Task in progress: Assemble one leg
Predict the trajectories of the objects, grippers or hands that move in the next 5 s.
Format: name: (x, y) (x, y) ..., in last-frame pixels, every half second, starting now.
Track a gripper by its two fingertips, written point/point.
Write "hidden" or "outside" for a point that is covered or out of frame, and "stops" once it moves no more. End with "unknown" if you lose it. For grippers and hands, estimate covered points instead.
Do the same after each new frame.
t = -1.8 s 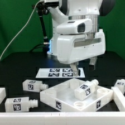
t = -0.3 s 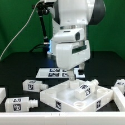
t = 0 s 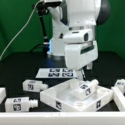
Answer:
white square tabletop: (76, 95) (76, 95) (76, 95) (76, 96) (79, 97) (84, 99) (86, 100) stops
white table leg with tags: (86, 90) (86, 90) (86, 90) (85, 91) (86, 93) (88, 95) (89, 96) stops
gripper: (82, 80)/(89, 75) (80, 87)/(87, 81) (78, 90)/(84, 85) (81, 88)/(81, 87) (77, 88)/(77, 88) (76, 92)/(76, 91) (76, 92)/(76, 91) (90, 85)/(91, 78) (99, 84)/(102, 77) (95, 82)/(109, 77) (99, 78)/(120, 76)

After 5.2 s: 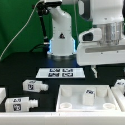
white table leg with tags: (120, 87) (120, 87) (120, 87) (120, 87) (120, 87) (120, 87) (120, 87) (120, 86) (118, 86) (118, 81) (117, 70)
gripper: (100, 78)/(121, 76) (106, 76)/outside (107, 76)/outside (104, 78)/(124, 79) (100, 79)/(120, 80) (103, 78)/(123, 81) (112, 76)/outside (111, 83)/outside (116, 84)/(124, 86) (113, 69)/(121, 70) (118, 63)/outside

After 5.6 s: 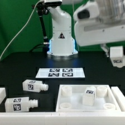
white table leg with tags: (117, 57) (124, 59) (124, 60) (121, 61) (115, 62) (110, 74) (113, 79) (112, 86) (111, 88) (111, 91) (111, 92)
gripper: (113, 56)/(124, 55) outside (120, 59)/outside (117, 61)/outside (108, 60)/(119, 59) (106, 72)/(116, 72) (106, 76)/(117, 75) (106, 83)/(117, 82) (105, 86)/(115, 85) (106, 87)/(116, 86) (104, 90)/(114, 89)

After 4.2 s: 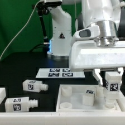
white table leg with tags: (112, 88) (111, 92) (111, 92) (111, 92) (111, 92) (111, 92) (111, 92) (111, 92) (111, 92) (110, 92) (109, 92)
gripper: (106, 86)/(116, 85) (104, 90)/(114, 89) (104, 90)/(114, 90) (98, 90)/(120, 89) (101, 71)/(124, 69) (100, 76)/(124, 73) (95, 73)/(119, 70) (99, 79)/(124, 76) (101, 85)/outside (105, 84)/(117, 83) (105, 84)/(116, 83)

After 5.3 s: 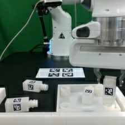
white square tabletop: (86, 99) (88, 99) (88, 99) (88, 99) (88, 99) (88, 99) (88, 99) (89, 99) (90, 99) stops
white table leg with tags: (88, 96) (91, 95) (90, 96) (90, 96) (90, 96) (90, 96) (90, 96) (91, 96) (92, 96) stops
white table leg with tags: (110, 92) (112, 93) (114, 93) (115, 93) (115, 92) (115, 92) (113, 92) (114, 93) (116, 93) stops
gripper: (105, 84)/(116, 85) (108, 83)/(117, 86) (104, 81)/(121, 88) (99, 83)/(124, 87) (105, 85)/outside (103, 87)/outside (109, 86)/(119, 85) (109, 87)/(120, 86) (112, 84)/(123, 87) (113, 84)/(122, 87) (107, 82)/outside

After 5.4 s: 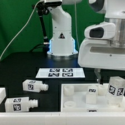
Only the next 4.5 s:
gripper: (104, 84)/outside (107, 86)/outside (112, 86)/(121, 85) (109, 86)/(120, 86) (111, 84)/(122, 87) (107, 83)/outside (103, 84)/outside (108, 86)/outside (109, 88)/(123, 83) (111, 87)/(119, 85)

